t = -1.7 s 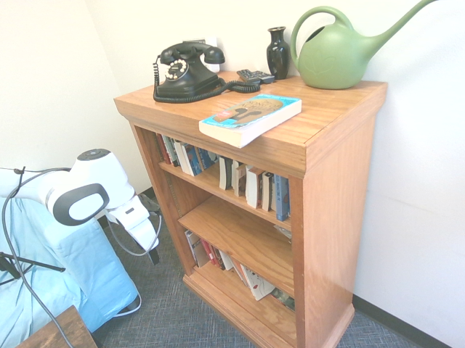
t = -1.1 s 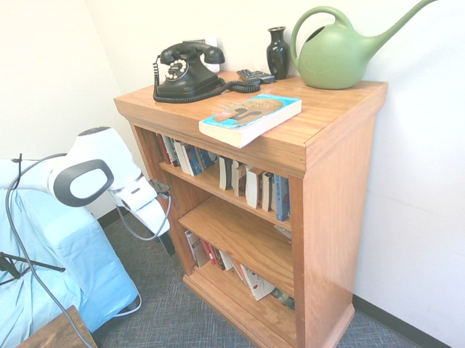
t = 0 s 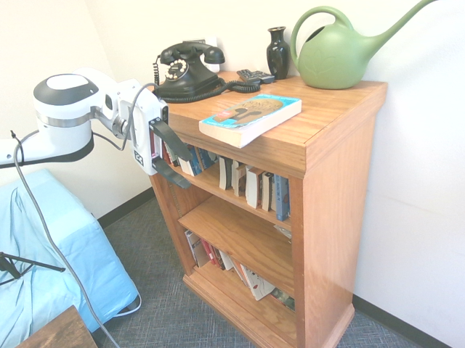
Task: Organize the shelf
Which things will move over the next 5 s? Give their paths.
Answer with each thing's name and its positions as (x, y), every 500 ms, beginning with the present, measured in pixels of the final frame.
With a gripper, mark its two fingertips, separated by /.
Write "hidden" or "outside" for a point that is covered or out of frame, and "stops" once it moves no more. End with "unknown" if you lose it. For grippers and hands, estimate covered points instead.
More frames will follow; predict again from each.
blue paperback book: (251, 118) (251, 118) (251, 118) (251, 118) (251, 118) (251, 118) (252, 116) (254, 114) (231, 114) (209, 114) (182, 140)
gripper: (186, 155)/(185, 181) (177, 139)/(182, 171) (195, 129)/(199, 160) (212, 118)/(214, 150) (225, 115)/(226, 148) (231, 114)/(231, 147) (234, 121)/(234, 140) (234, 125)/(234, 132) (228, 118)/(228, 124) (190, 135)/(190, 139) (145, 178)/(146, 179)

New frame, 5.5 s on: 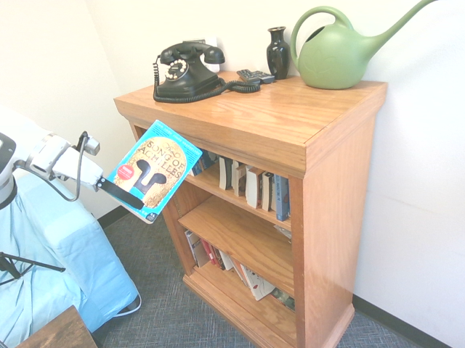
blue paperback book: (154, 171) (155, 183) (161, 174) (163, 178) (164, 182) (167, 185) (176, 179) (181, 175) (186, 173) (194, 171) (193, 166)
gripper: (139, 204)/(139, 204) (144, 210)/(142, 210) (154, 200)/(151, 200) (164, 198)/(161, 197) (160, 211)/(157, 210) (159, 208)/(156, 207) (166, 205)/(163, 203) (173, 196)/(170, 195) (182, 192)/(179, 191) (187, 190)/(184, 189) (186, 183)/(183, 183)

